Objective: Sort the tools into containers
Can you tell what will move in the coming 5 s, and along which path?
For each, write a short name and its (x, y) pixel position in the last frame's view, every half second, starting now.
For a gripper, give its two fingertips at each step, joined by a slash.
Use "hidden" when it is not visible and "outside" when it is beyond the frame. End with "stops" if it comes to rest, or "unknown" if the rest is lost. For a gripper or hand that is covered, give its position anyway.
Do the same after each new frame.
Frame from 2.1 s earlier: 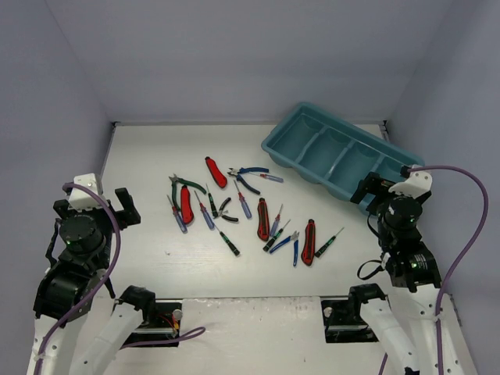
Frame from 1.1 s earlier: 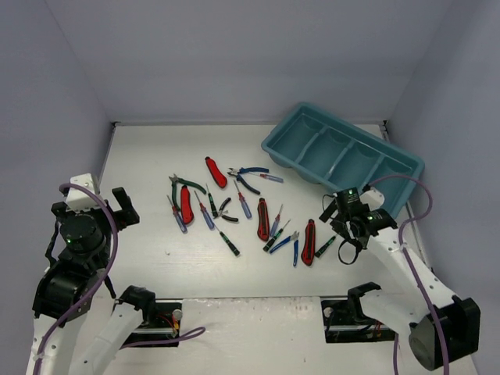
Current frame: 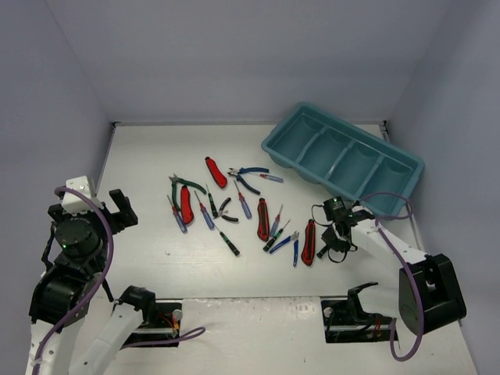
black and green precision screwdriver: (329, 245) hidden (381, 194) (380, 198) stops
black and green precision screwdriver: (275, 237) (275, 237) (275, 237) (275, 237) (275, 237) (275, 237) (276, 237) (280, 236) hidden (380, 195) (380, 195)
robot's left gripper: (90, 206)/(127, 196) (103, 197)/(139, 190) (124, 194)/(157, 188) (124, 196)/(158, 191) (127, 198)/(160, 192) (128, 200)/(161, 194) (127, 202)/(161, 197) (128, 201)/(161, 196) (127, 202)/(161, 197) (123, 201)/(157, 196) (121, 195)/(156, 190)
robot's right gripper: (328, 242)/(331, 245) (378, 177)/(382, 180) (376, 188)/(388, 196) (335, 166)/(355, 177) (278, 219)/(288, 223) (271, 236)/(278, 239) (268, 239)/(273, 241) (294, 203)/(299, 206) (388, 184)/(393, 187) (343, 167)/(362, 172) (240, 240)/(254, 229)

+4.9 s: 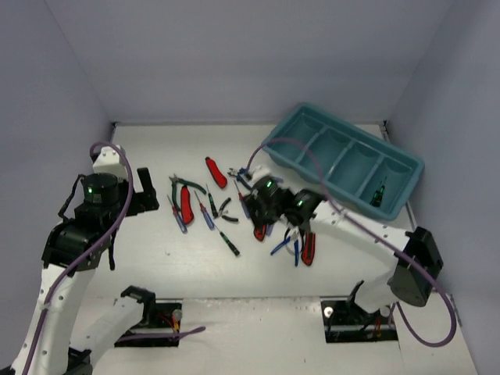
black and green precision screwdriver: (228, 242) hidden hidden hidden hidden hidden (379, 187) stops
red and black utility knife: (216, 173) (216, 173) (216, 173) (216, 173) (216, 173) (216, 173) (216, 173) (216, 173) (216, 173) hidden (226, 164)
blue and red screwdriver: (177, 216) (177, 216) (176, 217) (169, 218) stops
blue and red screwdriver: (205, 213) (205, 213) (195, 220) stops
robot's left gripper: (120, 195)/(155, 190) (121, 196)/(156, 191) (121, 200)/(155, 196) (123, 203)/(157, 199) (124, 205)/(158, 200) (125, 211)/(159, 206) (125, 211)/(159, 206) (125, 212)/(158, 207) stops
robot's right gripper: (254, 218)/(270, 210) (229, 258)/(241, 247) (231, 251)/(235, 247) (327, 166)/(333, 166) (373, 186)/(386, 194) (279, 163)/(295, 162) (214, 206)/(226, 201) (209, 207)/(219, 202) (211, 207)/(216, 205) (229, 189)/(234, 187) (354, 157)/(360, 159)

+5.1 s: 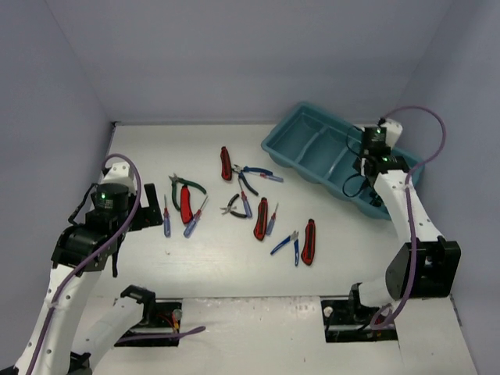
small black-handled pliers: (234, 208) (234, 208) (234, 208) (233, 208) (232, 208) (232, 206) (242, 183) (354, 147) (350, 163) (345, 171) (345, 171)
robot's right gripper: (363, 165)/(368, 167) (381, 181)/(394, 190) (294, 170)/(310, 164) (235, 218)/(243, 206) (233, 223)/(240, 211) (233, 221)/(235, 218) (245, 172)/(249, 170) (354, 148)/(358, 151) (343, 161)/(345, 164) (340, 164)/(350, 174) (290, 202)/(304, 206)

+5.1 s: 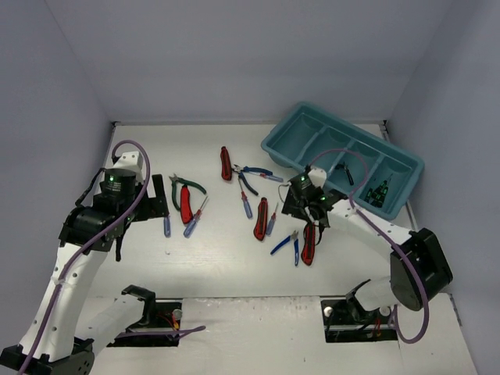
blue-handled flush cutters: (289, 246) (289, 246) (290, 248) (289, 247) (287, 242) (325, 171) (356, 156) (358, 146) (356, 155) (355, 162) (355, 162)
robot's right gripper: (286, 210)/(300, 214) (273, 236)/(283, 240) (277, 243)/(288, 247) (280, 246)/(291, 249) (276, 245)/(280, 246) (323, 167)/(326, 170) (360, 159)/(363, 162) (350, 145)/(352, 147) (350, 148)/(354, 153) (345, 149)/(354, 156) (265, 154)/(278, 149)

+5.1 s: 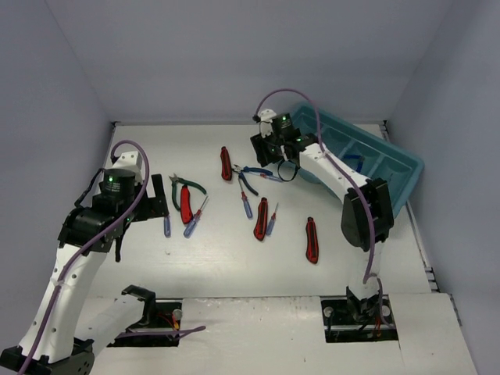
robot's left gripper: (132, 208)/(165, 204) (130, 212)/(164, 207) (128, 215)/(162, 211) (127, 218)/(161, 213) (126, 220)/(160, 215) stops
robot's right gripper: (259, 161)/(272, 154) (242, 188)/(252, 180) (241, 189)/(248, 183) (238, 185)/(247, 178) (238, 176)/(243, 173) (243, 178)/(247, 176) (243, 179)/(247, 176) (243, 180)/(248, 178) (261, 172)/(267, 168) (261, 175)/(267, 170) (259, 177)/(265, 172)

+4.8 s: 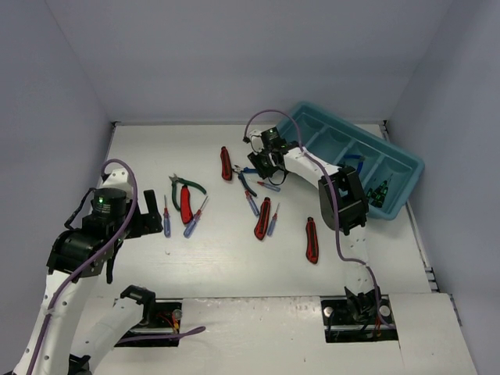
dark blue diagonal pliers: (249, 177) (248, 178) (230, 181) (230, 181) (230, 181) (236, 177) (319, 126) (348, 156) (347, 169) (348, 172) hidden
red and black utility knife: (226, 164) (226, 164) (210, 165) stops
blue and red screwdriver: (250, 199) (250, 199) (233, 216) (230, 227) stops
robot's left gripper: (127, 222)/(160, 217) (126, 223)/(159, 218) (127, 224)/(160, 219) (127, 224)/(161, 219) (128, 224)/(161, 219) (128, 224)/(162, 219) (130, 220)/(164, 215) (132, 219)/(165, 215) (133, 219)/(166, 215) (145, 211)/(174, 206) (167, 196)/(178, 192)
robot's right gripper: (259, 177)/(265, 172) (258, 179)/(264, 174) (239, 190)/(245, 186) (239, 183)/(245, 179) (239, 187)/(244, 184) (245, 178)/(248, 176) (328, 136)/(331, 136) (351, 169)/(354, 171) (345, 171)/(358, 180) (325, 146)/(343, 150) (311, 173)/(329, 174)

